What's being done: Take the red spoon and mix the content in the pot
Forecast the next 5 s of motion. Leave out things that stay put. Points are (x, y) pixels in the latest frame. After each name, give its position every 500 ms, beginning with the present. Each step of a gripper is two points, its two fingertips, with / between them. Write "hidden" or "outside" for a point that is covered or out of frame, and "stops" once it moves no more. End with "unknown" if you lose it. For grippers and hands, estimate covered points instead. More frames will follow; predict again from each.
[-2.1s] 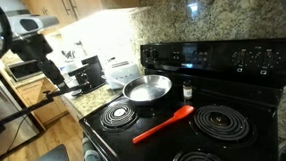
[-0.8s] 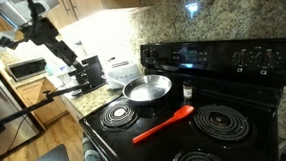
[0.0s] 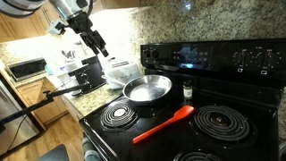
gripper: (107, 56)/(98, 54) (126, 65)/(119, 62) (143, 79)/(136, 73) (148, 90)/(142, 83) (148, 89)/(141, 82) (157, 103)/(150, 93) (170, 119)/(161, 108) (177, 126)/(163, 114) (180, 138)/(165, 125) (169, 145)/(157, 132) (159, 135)/(149, 124)

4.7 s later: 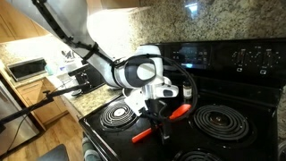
gripper: (165, 143)/(154, 131) (157, 131)/(147, 121) (150, 131)/(140, 120) (146, 132)/(137, 122) (148, 136)/(137, 125) (146, 139)/(135, 130) (148, 138)/(137, 129) (153, 136)/(141, 128) (156, 130)/(144, 123) stops

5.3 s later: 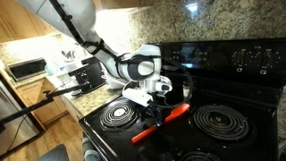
red spoon: (163, 121) (163, 121) (161, 120) (159, 118) (157, 116) (158, 115) (161, 114) (163, 114) (163, 113) (163, 109) (165, 105)
gripper: (157, 129)/(143, 121) (159, 130)/(145, 122) (157, 127)/(149, 122) (155, 124)/(152, 123) (154, 122)/(152, 120) (154, 120)/(151, 119) (157, 120)/(155, 119) (161, 120)/(159, 119) (161, 119)/(159, 117) (160, 115)/(158, 114) (160, 112)/(158, 111)

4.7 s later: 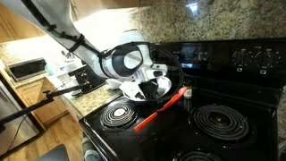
red spoon: (163, 107) (166, 104) (168, 101) (171, 99) (176, 96) (187, 86) (191, 88) (194, 90) (195, 91) (191, 90) (181, 85)
gripper: (159, 114)/(158, 113) (162, 110)/(160, 109) (166, 108)/(164, 106) (166, 108)/(164, 106) (174, 105)/(172, 104) (185, 94)/(183, 93) (189, 96)/(188, 94) (190, 101)/(189, 99) (189, 102)/(189, 100) (187, 103)/(187, 101) (177, 97)/(177, 95)

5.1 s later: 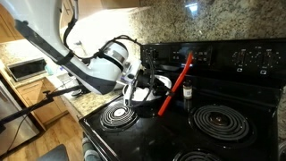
red spoon: (177, 84) (160, 71) (142, 66) (134, 67) (135, 69) (133, 65) (131, 59) (129, 54) stops
gripper: (173, 94)/(173, 92) (158, 82)/(158, 80) (141, 76)/(140, 75) (134, 76)/(134, 75) (135, 78)/(135, 77) (135, 78)/(134, 77) (128, 72)/(128, 72) (130, 61)/(129, 61) (130, 63)/(129, 63) (131, 62)/(130, 61) (131, 59)/(130, 59)

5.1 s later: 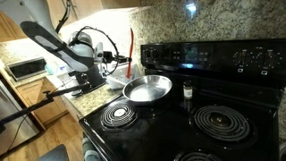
red spoon: (131, 53) (132, 53) (130, 55) (131, 58) (130, 61) (129, 64) (126, 68) (123, 71) (124, 71) (126, 70) (130, 66)
gripper: (131, 59)/(130, 59) (131, 59)/(130, 58) (129, 62)/(128, 61) (129, 64)/(128, 63) (130, 65)/(129, 64) (127, 67)/(126, 66) (123, 72)/(123, 70) (117, 74)/(117, 72) (116, 74)/(116, 72) (119, 74)/(119, 72) (123, 70)/(123, 68)

